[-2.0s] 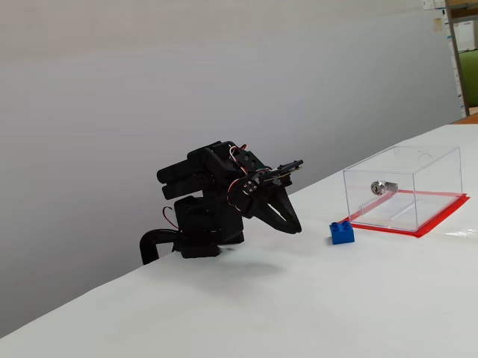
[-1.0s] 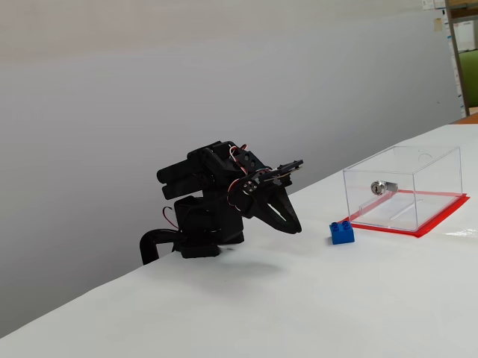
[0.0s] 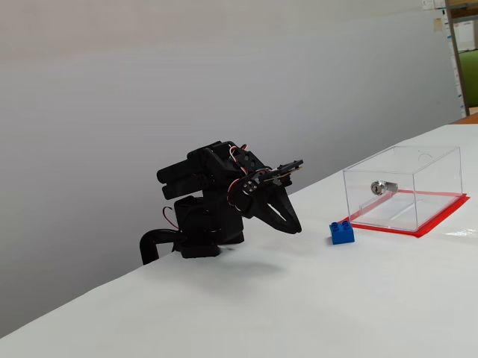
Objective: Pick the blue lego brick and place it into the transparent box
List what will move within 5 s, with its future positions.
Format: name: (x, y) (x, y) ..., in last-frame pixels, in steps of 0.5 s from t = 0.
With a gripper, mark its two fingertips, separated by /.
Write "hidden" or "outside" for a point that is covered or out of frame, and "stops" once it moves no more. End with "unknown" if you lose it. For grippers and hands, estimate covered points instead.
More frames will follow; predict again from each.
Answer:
black robot gripper: (295, 233)/(300, 230) (295, 233)/(300, 230) (295, 233)/(300, 230) (295, 233)/(300, 230) (295, 233)/(300, 230) (295, 232)/(300, 230) (294, 223)/(299, 221) (294, 213)/(299, 212) (304, 212)/(309, 211) (315, 213)/(319, 210) (308, 226)/(321, 214)

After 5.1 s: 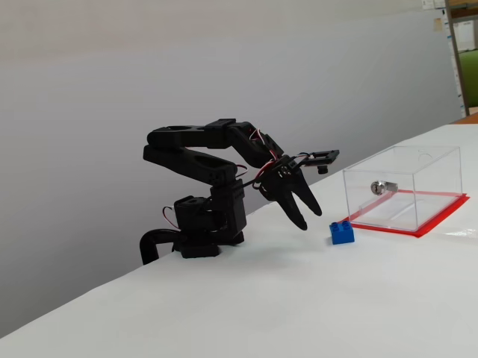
black robot gripper: (305, 229)/(320, 215) (315, 228)/(327, 214) (325, 227)/(334, 213) (331, 227)/(338, 213) (333, 226)/(337, 213) (332, 227)/(335, 214) (331, 233)/(336, 219) (331, 240)/(338, 225) (334, 241)/(340, 227) (338, 243)/(342, 228) (341, 244)/(344, 230)

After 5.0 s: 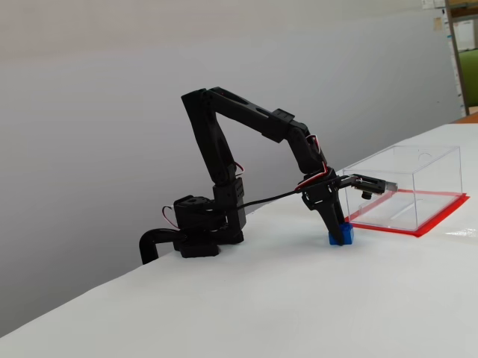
blue lego brick: (341, 233) (346, 226) (358, 182) (351, 138) (349, 119) (367, 108) (382, 114) (397, 119) (402, 130) (391, 186) (393, 203)
black robot gripper: (341, 244)/(344, 230) (348, 235)/(350, 222) (361, 189)/(361, 180) (354, 144)/(356, 135) (352, 123)/(354, 117) (373, 110)/(371, 107) (388, 117)/(386, 113) (404, 123)/(400, 120) (411, 126)/(405, 122) stops

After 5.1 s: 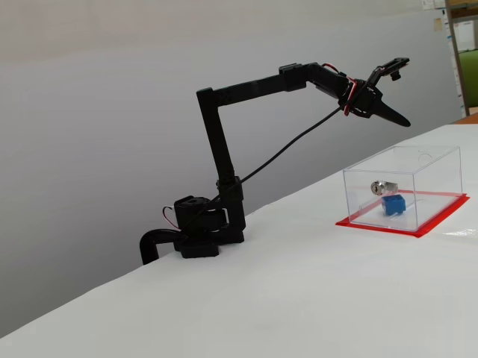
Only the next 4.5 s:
black robot gripper: (409, 125)/(404, 121) (406, 122)/(402, 119) (393, 115)/(391, 112) (361, 120)/(363, 117) (323, 154)/(327, 152) (307, 205)/(311, 203) (304, 215)/(309, 213) (298, 227)/(303, 225) (296, 231)/(301, 229) (295, 231)/(300, 229)

